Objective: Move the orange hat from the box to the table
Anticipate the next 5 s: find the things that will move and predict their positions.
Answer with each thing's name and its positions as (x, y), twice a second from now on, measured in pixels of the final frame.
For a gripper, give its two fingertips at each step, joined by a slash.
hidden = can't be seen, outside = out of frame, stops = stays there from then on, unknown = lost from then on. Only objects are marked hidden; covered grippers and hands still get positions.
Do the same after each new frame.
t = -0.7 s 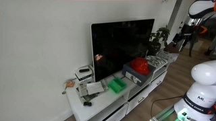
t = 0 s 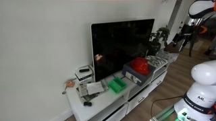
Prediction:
orange hat: (140, 66) (140, 66) (140, 66) (140, 66) (140, 66) (140, 66) (140, 66) (141, 66) (143, 65) (151, 61) (156, 55)
gripper: (183, 46)/(174, 47) (176, 49)/(168, 50) (164, 53)/(156, 53) (157, 56)/(150, 55) (154, 59)/(147, 57) (152, 61)/(146, 59) (149, 62)/(145, 61) (147, 61)/(145, 61) (147, 60)/(147, 60) (154, 55)/(154, 55) (161, 49)/(161, 49)

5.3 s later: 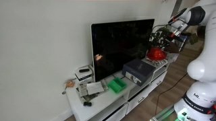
orange hat: (157, 54) (155, 56) (153, 57) (151, 58) (149, 59) (148, 61) stops
gripper: (161, 49)/(160, 49) (160, 51)/(159, 50) (157, 53)/(157, 53) (156, 54)/(155, 54) (152, 56)/(152, 56) (151, 59)/(151, 58) (152, 61)/(151, 61) (156, 58)/(152, 55) (167, 52)/(160, 49) (173, 46)/(166, 45) (176, 45)/(169, 45)

